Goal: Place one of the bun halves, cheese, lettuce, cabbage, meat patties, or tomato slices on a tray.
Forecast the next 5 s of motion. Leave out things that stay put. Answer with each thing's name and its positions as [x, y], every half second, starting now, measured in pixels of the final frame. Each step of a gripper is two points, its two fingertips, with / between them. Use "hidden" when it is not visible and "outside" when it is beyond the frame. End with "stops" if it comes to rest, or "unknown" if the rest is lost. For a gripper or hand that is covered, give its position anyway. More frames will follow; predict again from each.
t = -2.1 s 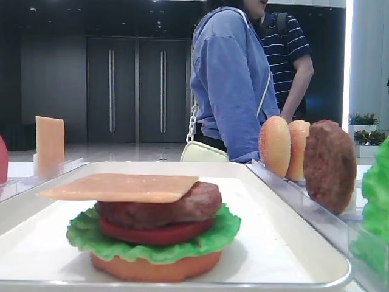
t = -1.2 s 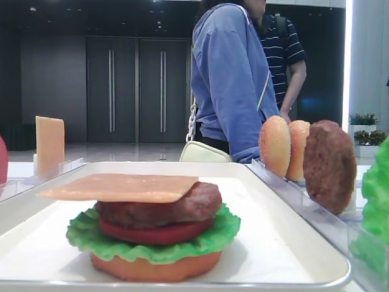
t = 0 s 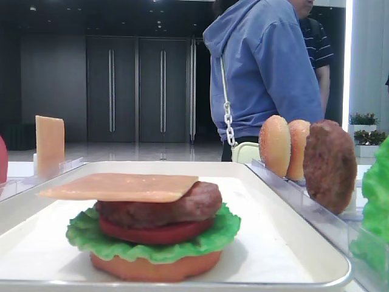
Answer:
black robot gripper: outside outside [382, 66]/[388, 76] [345, 77]/[371, 88] [285, 75]/[326, 87] [252, 79]/[292, 88] [246, 88]/[285, 95] [253, 99]/[291, 106] [252, 114]/[289, 120] [253, 125]/[288, 128] [257, 133]/[287, 130]

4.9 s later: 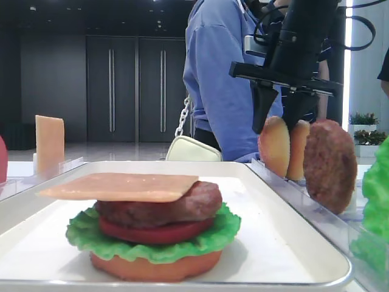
sesame top bun: [274, 147] [273, 147] [273, 147] [274, 147] [274, 141] [265, 112] [241, 74] [217, 37] [154, 17] [118, 47] [111, 71]
black robot gripper: [257, 133]/[288, 130] [261, 134]/[284, 129] [261, 134]/[284, 129] [261, 134]/[284, 128] [262, 127]/[284, 122] [255, 96]/[279, 92] outside outside outside [108, 0]/[146, 35] [115, 13]/[153, 47]

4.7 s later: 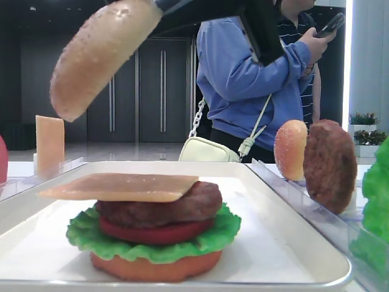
sesame top bun: [105, 58] [114, 78] [123, 97] [130, 114] [131, 127] [131, 140] [138, 154] [149, 166] stops
black robot gripper: [108, 0]/[146, 35] [119, 21]/[158, 54] [129, 41]/[169, 74] [137, 58]/[179, 93] [136, 61]/[179, 109] [134, 64]/[180, 125] [150, 63]/[195, 128] [198, 42]/[237, 98] [268, 7]/[306, 45] [328, 0]/[367, 16] outside

